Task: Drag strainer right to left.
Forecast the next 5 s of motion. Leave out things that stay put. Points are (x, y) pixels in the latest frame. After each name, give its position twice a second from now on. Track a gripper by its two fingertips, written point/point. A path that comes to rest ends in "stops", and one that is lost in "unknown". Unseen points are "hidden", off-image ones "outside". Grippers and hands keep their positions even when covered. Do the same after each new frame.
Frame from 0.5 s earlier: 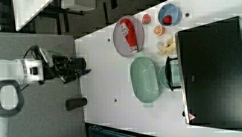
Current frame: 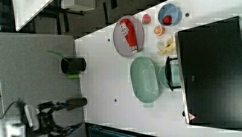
green oval strainer: (144, 79) (144, 79) (144, 79) (144, 79) (142, 81) (140, 82) (135, 83) (128, 84) (119, 84) (111, 84) (107, 84)
black robot gripper: (69, 104)/(83, 124) (90, 93)/(101, 111) (112, 82)/(119, 98) (133, 70)/(137, 86) (136, 71)/(139, 87) (137, 73)/(141, 89) (133, 75)/(136, 90) (127, 77)/(129, 91) (118, 77)/(120, 90) (110, 76)/(113, 90) (103, 77)/(107, 90)

